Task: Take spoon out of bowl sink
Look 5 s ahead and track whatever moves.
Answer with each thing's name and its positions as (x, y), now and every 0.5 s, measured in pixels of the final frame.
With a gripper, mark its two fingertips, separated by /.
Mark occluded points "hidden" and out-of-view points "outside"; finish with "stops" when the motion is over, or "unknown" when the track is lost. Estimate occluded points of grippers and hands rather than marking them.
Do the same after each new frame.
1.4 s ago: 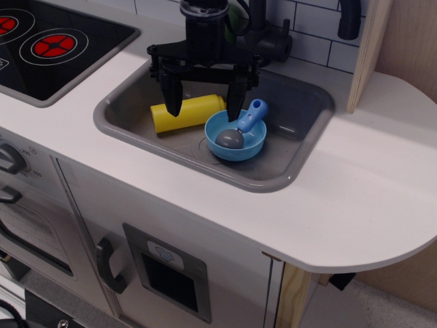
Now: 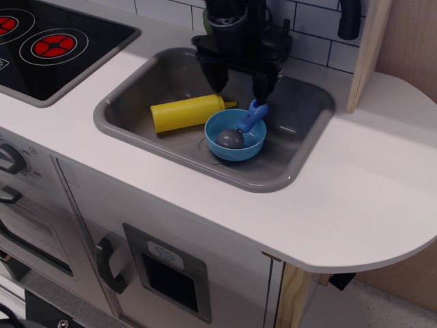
gray spoon with blue handle: (242, 126) (242, 126) (242, 126) (240, 121) (236, 112) (231, 104) (227, 109) (246, 143) (256, 155) (262, 159) (267, 162)
black robot gripper: (218, 92)/(260, 105) (237, 100)/(277, 114) (243, 109)/(280, 123) (242, 106)/(277, 118) (238, 96)/(270, 105) (233, 86)/(263, 92) (229, 90)/(257, 94) (247, 128)/(276, 132) (257, 141)/(285, 145) (250, 147)/(290, 150) (248, 142)/(298, 144)

